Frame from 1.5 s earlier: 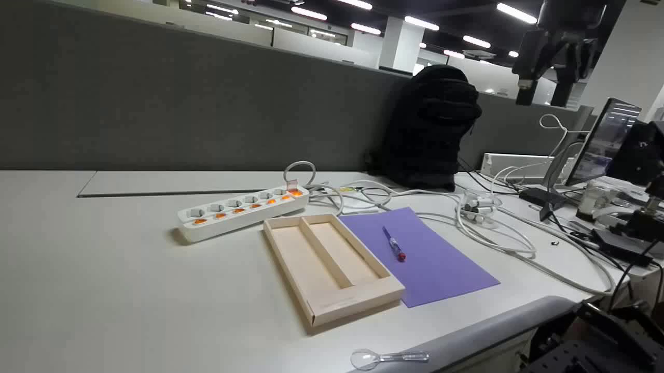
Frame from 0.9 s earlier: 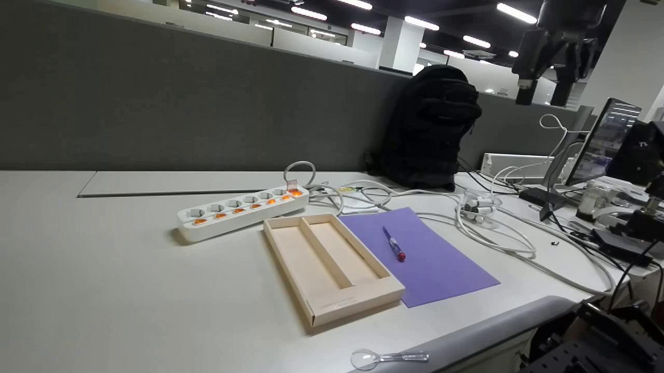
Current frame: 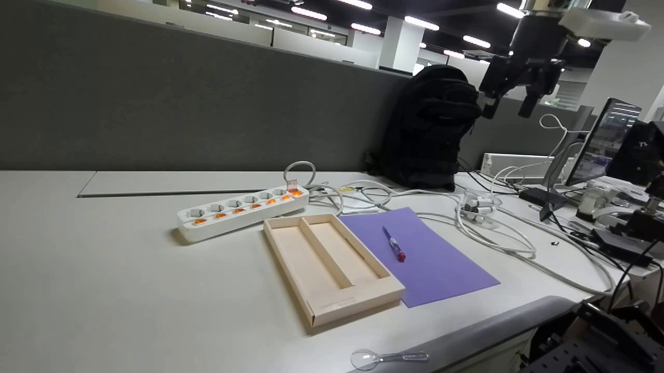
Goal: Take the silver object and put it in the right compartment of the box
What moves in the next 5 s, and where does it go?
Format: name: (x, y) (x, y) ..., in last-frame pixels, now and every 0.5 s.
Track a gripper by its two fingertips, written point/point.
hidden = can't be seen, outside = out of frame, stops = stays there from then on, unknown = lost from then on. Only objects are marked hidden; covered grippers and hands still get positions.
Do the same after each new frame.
silver screwdriver with red cap: (394, 245) (394, 245) (394, 245) (394, 245) (394, 245) (394, 245) (394, 245) (394, 245) (392, 243) (390, 242) (372, 241)
gripper: (521, 115)/(489, 117) (490, 161)/(457, 164) (464, 203)/(432, 206) (445, 223)/(410, 224) (442, 224)/(407, 225) (438, 237)/(402, 236) (431, 243)/(396, 243) (420, 245)/(388, 245) (409, 248)/(394, 248) (404, 249)/(397, 249) (378, 246)/(371, 246)

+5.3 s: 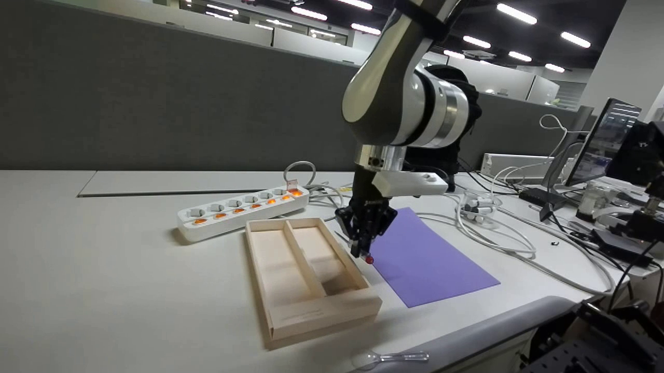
silver screwdriver with red cap: (356, 249) (359, 253) (364, 265) (366, 269) (379, 281) (382, 278) (383, 278) (383, 278) (383, 278) (387, 275) (381, 263)
gripper: (363, 253)/(356, 254) (365, 254)/(358, 255) (374, 272)/(368, 274) (374, 272)/(369, 275) (377, 268)/(362, 276) (382, 251)/(354, 263) (405, 239)/(376, 249) (409, 253)/(380, 266) (400, 269)/(375, 281) (391, 272)/(382, 277) (383, 262)/(377, 265)

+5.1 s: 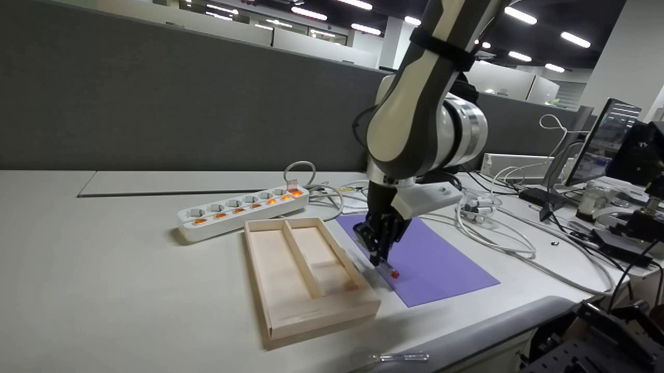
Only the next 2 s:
silver screwdriver with red cap: (380, 261) (350, 260) (335, 263) (344, 272) (350, 280)
gripper: (381, 259)/(375, 262) (351, 256)/(344, 258) (337, 264)/(330, 266) (348, 275)/(340, 277) (356, 282)/(348, 284)

